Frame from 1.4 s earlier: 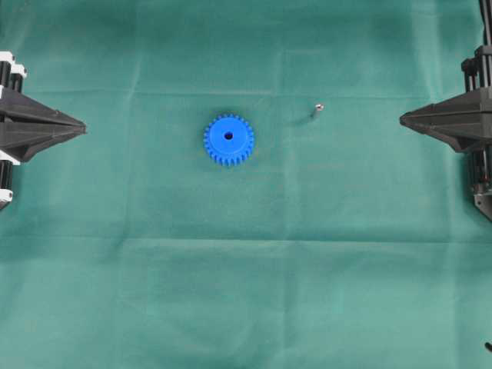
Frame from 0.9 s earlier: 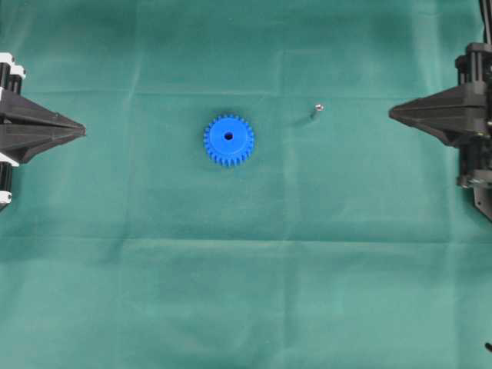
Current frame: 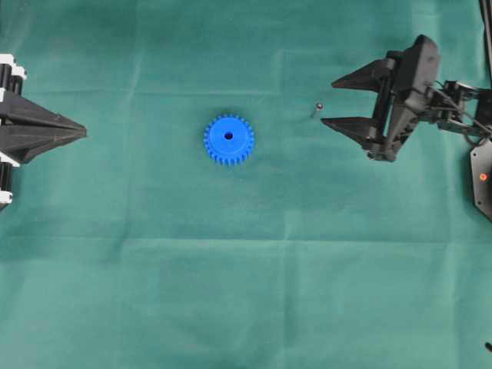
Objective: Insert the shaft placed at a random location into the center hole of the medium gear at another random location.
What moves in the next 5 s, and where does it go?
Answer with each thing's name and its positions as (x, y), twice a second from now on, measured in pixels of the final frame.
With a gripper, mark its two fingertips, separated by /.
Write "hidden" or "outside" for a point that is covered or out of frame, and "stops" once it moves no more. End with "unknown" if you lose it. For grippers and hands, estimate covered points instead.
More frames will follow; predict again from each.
small metal shaft: (317, 111) (317, 111) (317, 111) (316, 105) (316, 99) (292, 106) (251, 119) (226, 127) (223, 130) (227, 125) (228, 123)
robot's right gripper: (319, 123)/(330, 82) (305, 126)/(317, 88) (310, 109)/(312, 104) (309, 106)/(311, 101) (309, 94)/(311, 88) (290, 99)/(292, 93) (233, 117)/(234, 111) (214, 125)/(215, 118) (213, 128)/(214, 122) (215, 125)/(216, 119) (218, 121)/(219, 114)

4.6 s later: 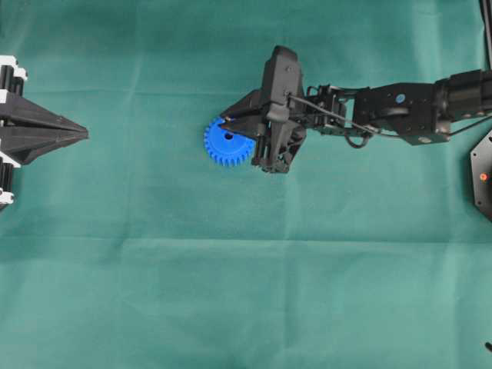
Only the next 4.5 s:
small metal shaft: (228, 125) (228, 123) (227, 126) (227, 127) (227, 130) (229, 134) (229, 137) stops
robot's right gripper: (216, 122)/(218, 116) (218, 121)/(219, 114) (217, 125)/(218, 118) (216, 124)/(217, 118) (217, 128)/(218, 122) (218, 131)/(220, 125) (219, 135)/(221, 129) (219, 135)/(220, 128) (214, 149)/(222, 109) unknown

